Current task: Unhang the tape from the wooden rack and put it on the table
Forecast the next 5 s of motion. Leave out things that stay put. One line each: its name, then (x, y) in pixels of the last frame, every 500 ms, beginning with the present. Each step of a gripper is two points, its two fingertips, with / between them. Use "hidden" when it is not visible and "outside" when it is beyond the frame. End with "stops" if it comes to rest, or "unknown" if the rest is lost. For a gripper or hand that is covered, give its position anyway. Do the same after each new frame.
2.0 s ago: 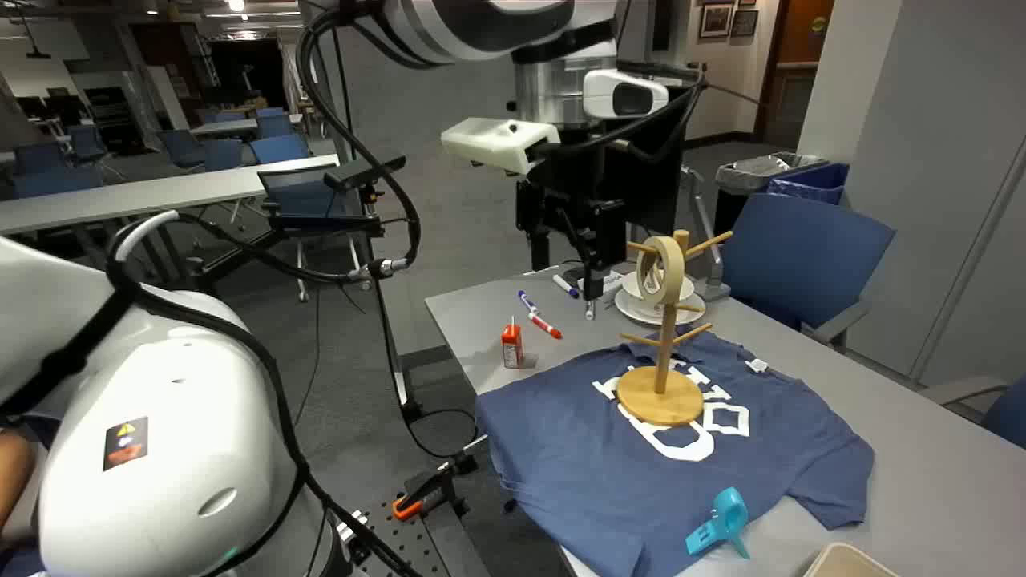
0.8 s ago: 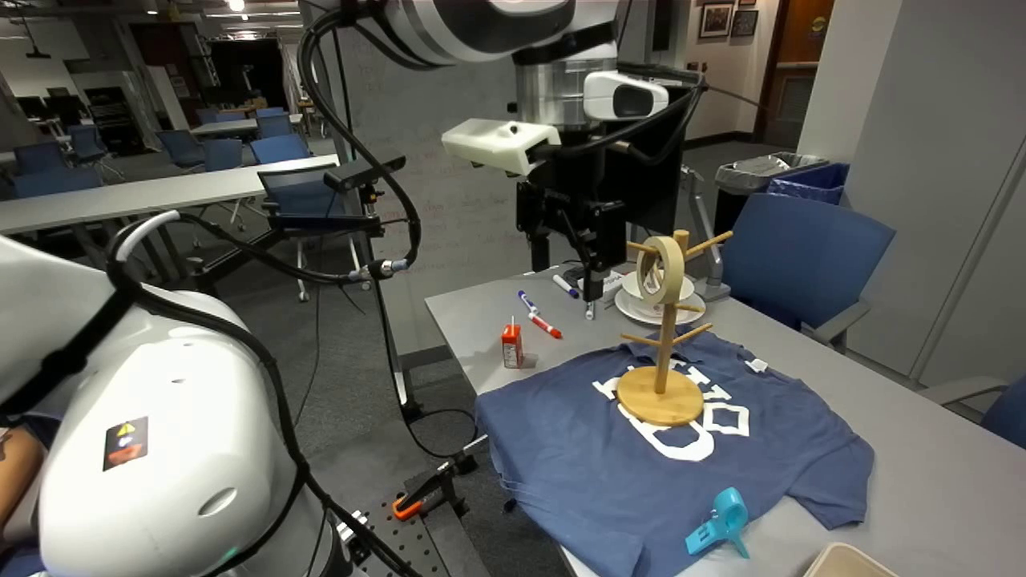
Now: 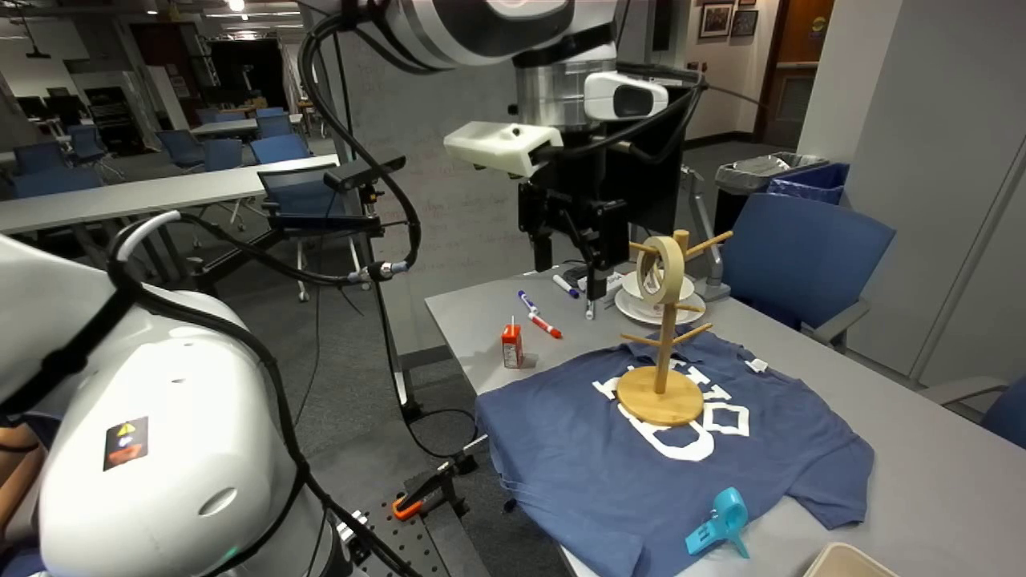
gripper: (598, 296)/(549, 271) (616, 289)/(566, 268) (632, 277)/(582, 260) (645, 276)/(595, 261) (666, 277)/(615, 264) (690, 282)/(639, 269) (691, 279)/(642, 267) (689, 276)/(642, 262) (693, 275)/(649, 262) (691, 263)/(667, 256) (678, 262)/(677, 262)

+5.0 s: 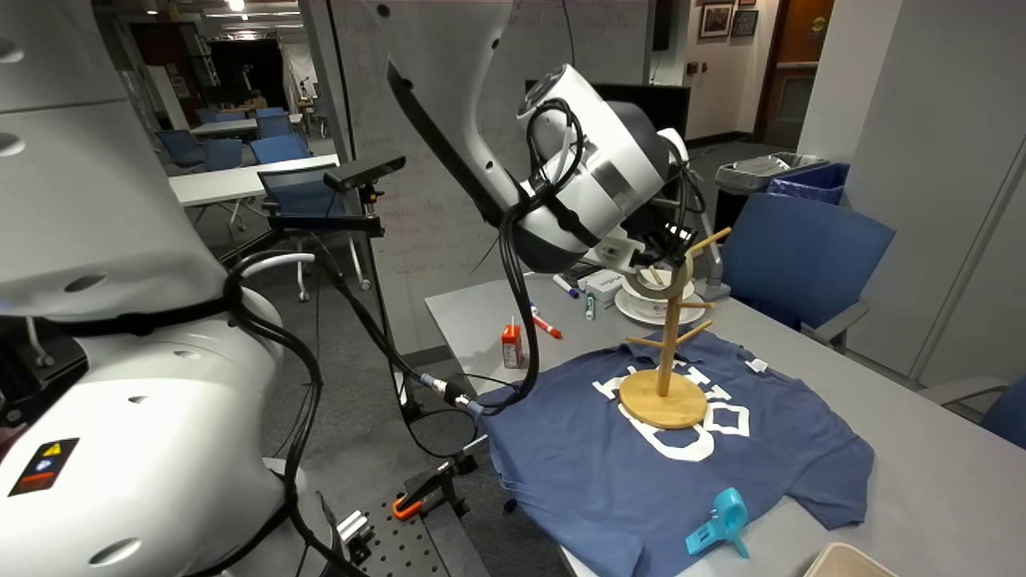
beige masking tape roll: (657, 274) (659, 274) (660, 274) (662, 273) (662, 272) (660, 273) (649, 274) (637, 272) (625, 271) (615, 282) (615, 347)
gripper: (678, 262)/(677, 262) (669, 266)/(663, 264) (690, 271)/(655, 260) (708, 280)/(660, 264) (697, 293)/(674, 284) (693, 291)/(680, 286) (680, 296)/(667, 291) (665, 294)/(653, 289) (667, 279)/(654, 275) (655, 296)/(642, 291) (656, 367)/(644, 359)

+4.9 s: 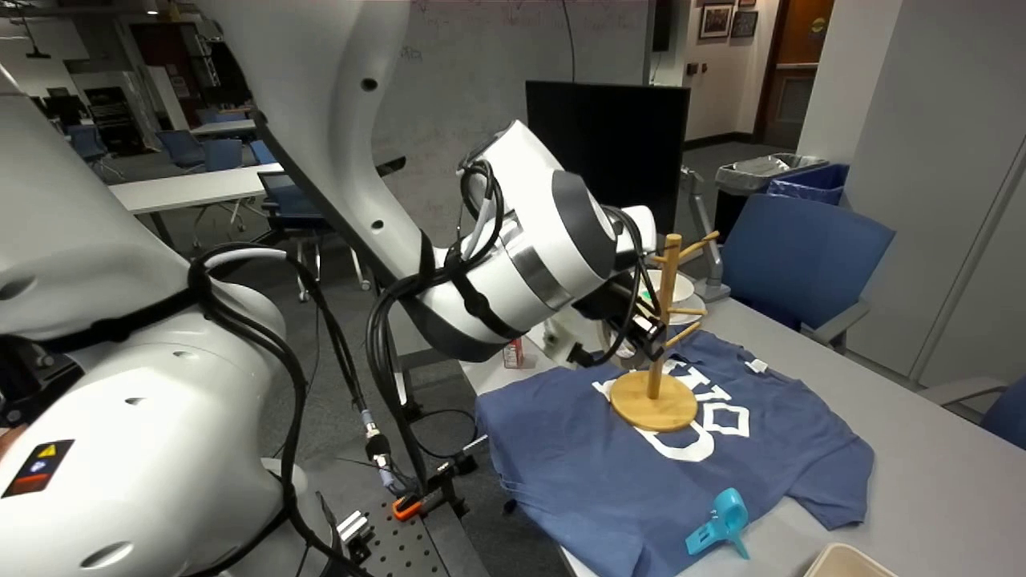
beige masking tape roll: (611, 335) (641, 422) (664, 428) (680, 440) (696, 452) (709, 462) stops
gripper: (654, 353)/(642, 346) (669, 447)/(658, 437) (692, 453)/(681, 442) (701, 461)/(691, 450) (711, 477)/(702, 465) (738, 490)/(713, 456) (743, 484)/(706, 441) (726, 446)/(686, 405) (712, 408)/(667, 371) (687, 346)/(640, 317) (667, 315)/(620, 290)

